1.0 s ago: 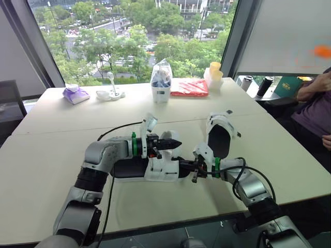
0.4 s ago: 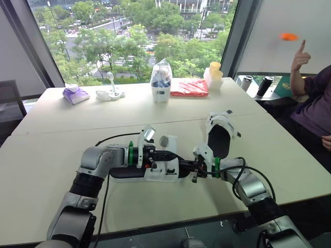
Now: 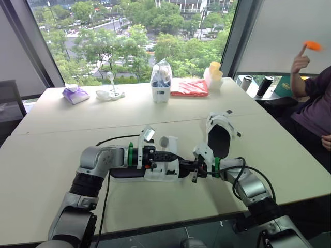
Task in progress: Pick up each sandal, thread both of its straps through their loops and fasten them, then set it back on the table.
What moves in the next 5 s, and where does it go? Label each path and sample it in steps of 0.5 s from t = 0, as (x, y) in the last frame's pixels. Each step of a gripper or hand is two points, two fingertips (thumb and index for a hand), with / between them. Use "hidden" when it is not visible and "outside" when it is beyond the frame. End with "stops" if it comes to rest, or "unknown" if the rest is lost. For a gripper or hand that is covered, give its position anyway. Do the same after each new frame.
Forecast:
orange plush toy: (313, 45) (314, 67) (307, 79) (317, 113) (325, 124) hidden hidden hidden hidden hidden (304, 141)
left gripper: (177, 157)/(177, 158) (176, 160)/(176, 161) (176, 162)/(176, 163) (177, 162)/(177, 163) (166, 153)/(172, 163) (162, 172)/(168, 185) (167, 177)/(175, 190) (172, 178)/(178, 188) (177, 180)/(180, 186) (181, 182)/(182, 185) (179, 154)/(179, 156)
hand on the left: (307, 57)/(306, 44) (303, 59)/(301, 50) (302, 67)/(303, 61) (325, 98)/(328, 96) (328, 111)/(329, 113) (330, 123)/(329, 126) (330, 130)/(330, 137) (330, 131)/(330, 138) (330, 131)/(330, 137) (330, 131)/(329, 137) (328, 132)/(329, 140)
hand on the right: (322, 136)/(322, 140) (321, 136)/(321, 139) (320, 135)/(319, 139) (326, 126)/(320, 129) (327, 122)/(321, 128) outside outside outside outside outside outside

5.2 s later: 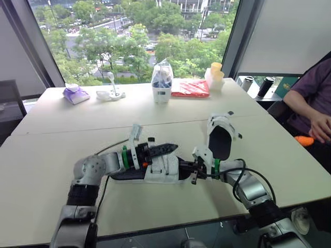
white and black sandal: (152, 167) (152, 167) (152, 167) (151, 167) (150, 168) (152, 167) (159, 165) (161, 164) (161, 151) (147, 118) (143, 126)
orange plush toy: (304, 141) (323, 158) (324, 159) (326, 161) (326, 162) (326, 163) hidden hidden hidden hidden (327, 159)
left gripper: (178, 145)/(178, 147) (169, 134)/(177, 145) (175, 143)/(178, 148) (175, 139)/(176, 142) (165, 133)/(170, 139) (152, 129)/(162, 139) (137, 159)/(144, 165) (165, 160)/(167, 162) (169, 144)/(171, 145) (155, 107)/(157, 108) (159, 120)/(161, 121)
right gripper: (171, 163)/(171, 165) (171, 163)/(171, 165) (170, 163)/(170, 165) (169, 163)/(169, 165) (169, 163)/(169, 165) (176, 161)/(176, 163) (193, 154)/(193, 156) (203, 155)/(203, 156) (202, 158)/(202, 159) (192, 141)/(192, 143) (189, 147)/(189, 149)
hand on the left: (327, 133)/(328, 142) (330, 138)/(330, 142) (330, 139)/(328, 144) (330, 141)/(329, 145) (330, 141)/(329, 145) (330, 141)/(329, 147) (330, 146)/(329, 156) (329, 154)/(326, 160) outside outside outside

